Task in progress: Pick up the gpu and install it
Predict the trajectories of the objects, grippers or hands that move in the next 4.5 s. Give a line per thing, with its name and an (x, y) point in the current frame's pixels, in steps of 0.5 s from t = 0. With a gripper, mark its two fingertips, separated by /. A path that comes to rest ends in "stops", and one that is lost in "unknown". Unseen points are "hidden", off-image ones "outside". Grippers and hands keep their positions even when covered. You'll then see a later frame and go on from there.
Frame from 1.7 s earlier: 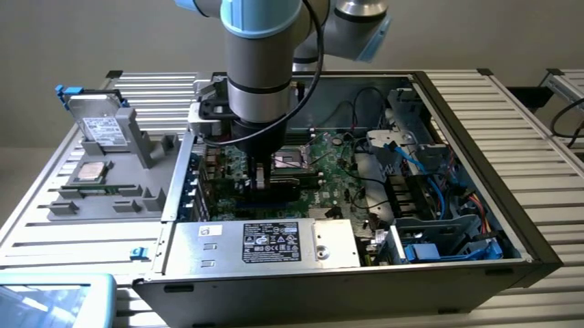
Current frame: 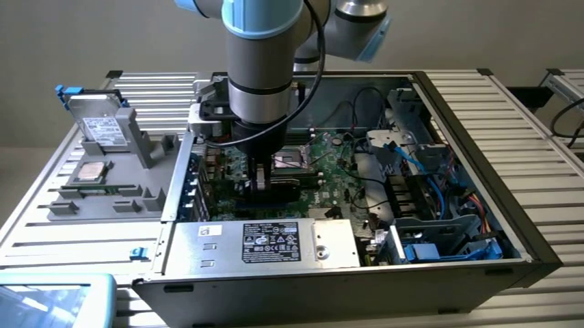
gripper: (257, 190)/(258, 199) (257, 190)/(258, 199) (258, 188)/(258, 197) (259, 188)/(259, 197) (259, 188)/(259, 197) (259, 188)/(259, 197) (258, 184)/(259, 200) (258, 181)/(259, 202) (258, 177)/(259, 205) (258, 171)/(259, 208)

